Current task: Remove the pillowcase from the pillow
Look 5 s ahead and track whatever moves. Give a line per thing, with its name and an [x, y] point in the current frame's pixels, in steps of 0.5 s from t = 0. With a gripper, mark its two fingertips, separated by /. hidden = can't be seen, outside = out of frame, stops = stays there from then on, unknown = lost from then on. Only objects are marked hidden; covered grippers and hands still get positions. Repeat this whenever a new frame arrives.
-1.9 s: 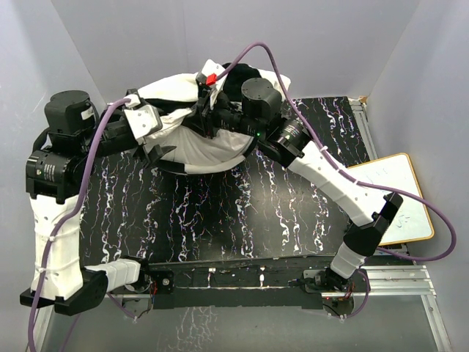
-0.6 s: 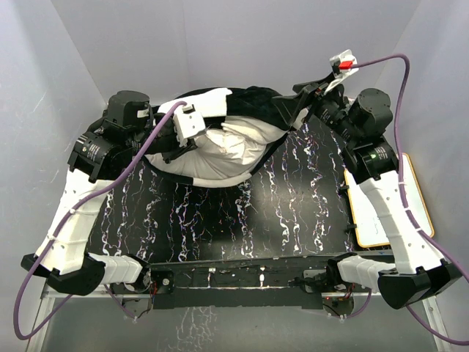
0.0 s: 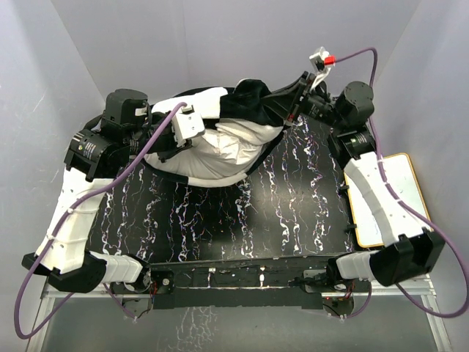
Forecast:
white pillow: [215, 139] [214, 137] [213, 132] [213, 132] [213, 133] [213, 133] [217, 129] [218, 129] [217, 124] [219, 108] [197, 94]
black and white checkered pillowcase: [213, 130] [213, 124] [211, 116] [210, 118] [208, 122] [208, 122] [210, 119] [210, 120] [209, 116] [208, 105] [187, 113]
robot's left gripper: [191, 138]/[193, 144] [190, 151]/[191, 157] [187, 148]/[188, 154] [177, 159]/[178, 165] [179, 136]/[180, 141] [179, 136]/[180, 141] [178, 139]/[179, 143] [177, 139]/[178, 144] [171, 125]/[172, 130] [172, 89]/[174, 94] [159, 48]/[163, 52]
robot's right gripper: [259, 98]/[260, 97] [266, 69]/[267, 68] [269, 61]/[271, 61] [276, 83]/[285, 84] [261, 96]/[280, 82] [229, 114]/[243, 95] [240, 93]/[254, 81] [256, 94]/[267, 87] [258, 105]/[270, 100] [287, 111]/[297, 109] [282, 103]/[299, 95]

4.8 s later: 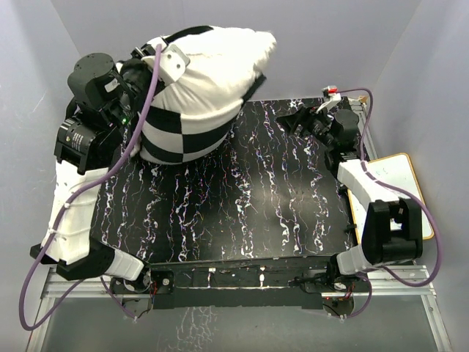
white pillow: [199, 92] [194, 98] [188, 107] [168, 107] [140, 131] [145, 131] [148, 131] [152, 123] [155, 131] [153, 134] [153, 134]
black and white checkered pillowcase: [189, 110] [183, 118] [179, 122] [170, 124] [157, 134] [157, 135] [158, 134] [160, 131] [163, 138] stops
robot's left gripper: [158, 54]/[162, 58] [164, 68]/[167, 72] [152, 90]/[155, 94] [125, 52]/[162, 85] [168, 72]/[195, 104] [134, 82]/[167, 110] [158, 99]/[185, 124] [175, 97]/[176, 98] [177, 112]/[178, 114] [173, 118]/[174, 120] [172, 114]/[173, 116]
robot's right gripper: [278, 117]/[293, 114] [269, 75]/[284, 50] [238, 85]/[247, 62] [207, 63]/[209, 61] [164, 82]/[166, 79] [171, 84]/[173, 81] [176, 96]/[178, 93] [234, 78]/[242, 63] [238, 87]/[243, 72] [205, 100]/[214, 91] [208, 100]/[209, 100]

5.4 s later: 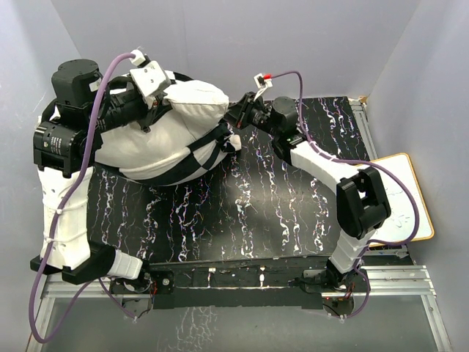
white pillow: [157, 129] [161, 125] [162, 123] [162, 122] [166, 119] [195, 105] [198, 111] [202, 114] [205, 116] [211, 115] [217, 115]
black and white checkered pillowcase: [163, 137] [167, 136] [167, 136] [166, 136] [168, 136] [188, 131] [188, 131] [189, 132] [189, 131] [190, 127] [192, 125]
robot's left gripper: [174, 99]/[175, 101] [176, 88]/[178, 90] [177, 84]/[179, 86] [185, 90]/[186, 91] [170, 70]/[189, 96] [122, 62]/[158, 88] [175, 82]/[177, 83] [189, 87]/[190, 88] [190, 88]/[191, 89] [161, 78]/[182, 99] [163, 82]/[183, 92]
robot's right gripper: [218, 113]/[219, 113] [223, 120]/[224, 120] [237, 89]/[258, 69] [204, 104]/[209, 59] [192, 88]/[194, 84] [247, 81]/[249, 79] [247, 91]/[255, 80] [209, 88]/[221, 48] [192, 109]/[202, 77] [233, 82]/[235, 79] [230, 91]/[232, 88]

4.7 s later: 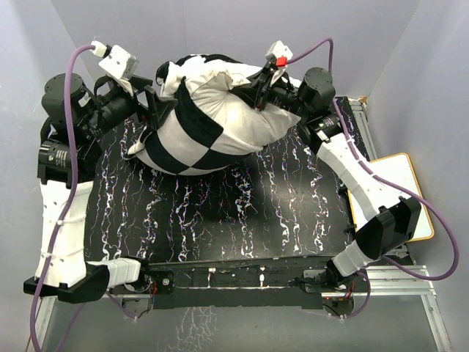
white pillow: [217, 114] [217, 116] [220, 114] [223, 101] [227, 88] [237, 92] [253, 110] [253, 122] [253, 122] [252, 122] [248, 123]
black and white checkered pillowcase: [191, 124] [192, 125] [194, 125] [200, 117] [205, 108] [214, 106] [225, 111] [224, 115] [224, 115] [222, 115] [217, 116]
robot's left gripper: [154, 82]/[178, 98] [168, 86]/[178, 90] [162, 99]/[163, 99] [149, 123]/[150, 123] [130, 124]/[144, 133] [162, 99]/[179, 120] [163, 133]/[182, 150] [170, 157]/[186, 172] [158, 147]/[177, 159] [164, 154]/[182, 159] [168, 151]/[172, 152]
robot's right gripper: [230, 86]/[232, 83] [230, 91]/[232, 88] [244, 80]/[246, 78] [257, 72]/[260, 71] [271, 53]/[273, 53] [246, 48]/[249, 49] [317, 89]/[319, 90] [309, 123]/[312, 124] [308, 122]/[311, 123] [307, 122]/[310, 123] [303, 121]/[305, 122]

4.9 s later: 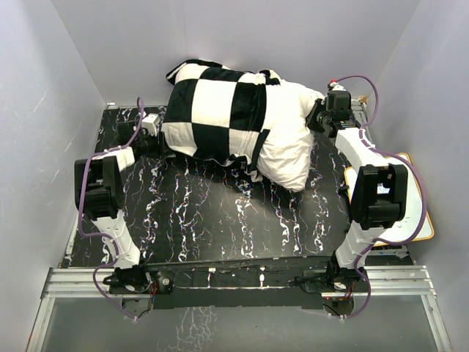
white pillow: [249, 122] [242, 125] [224, 136] [220, 141] [218, 140] [221, 141] [205, 149] [195, 152] [219, 150] [224, 150] [224, 149]
black and white checkered pillowcase: [218, 116] [210, 120] [185, 132] [181, 138] [183, 138] [187, 138] [170, 147] [160, 154] [186, 163] [188, 168] [185, 168]
robot's left gripper: [167, 150]/[173, 152] [153, 156]/[154, 156] [115, 164]/[117, 164] [116, 169]/[117, 170] [121, 171]/[122, 171] [116, 170]/[117, 171] [89, 190]/[107, 204] [108, 139]/[128, 146] [157, 160]/[162, 162] [123, 129]/[139, 143] [112, 157]/[122, 171]
robot's right gripper: [303, 121]/[305, 122] [304, 119]/[306, 120] [293, 124]/[296, 125] [292, 107]/[307, 119] [259, 116]/[275, 125] [283, 118]/[285, 119] [302, 108]/[307, 112] [255, 115]/[270, 124] [247, 105]/[256, 110] [258, 94]/[260, 93] [260, 94]/[261, 92]

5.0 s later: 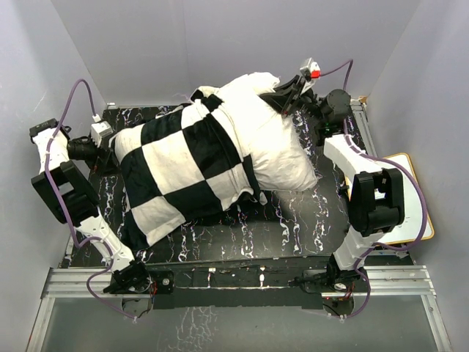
white pillow: [224, 149] [228, 146] [232, 142] [225, 143] [216, 147] [189, 149] [206, 142] [216, 139] [217, 141] [219, 143] [223, 147]
black and white checkered pillowcase: [185, 168] [189, 167] [194, 164] [191, 162] [184, 161] [161, 167] [177, 152] [192, 145] [190, 145] [191, 146] [197, 150]
robot's left gripper: [112, 157]/[122, 171] [126, 146]/[134, 164] [137, 149]/[143, 163] [135, 149]/[136, 150] [110, 150]/[111, 151] [87, 166]/[88, 167] [106, 140]/[107, 141] [128, 116]/[129, 117] [137, 112]/[138, 113] [140, 112]/[141, 113] [124, 128]/[125, 129]
robot's right gripper: [260, 94]/[261, 92] [254, 86]/[254, 83] [256, 84]/[257, 82] [269, 87]/[270, 87] [275, 95]/[277, 96] [328, 88]/[329, 89] [256, 85]/[276, 89] [271, 97]/[289, 109] [262, 101]/[265, 109] [265, 107]/[266, 108] [293, 118]/[295, 118]

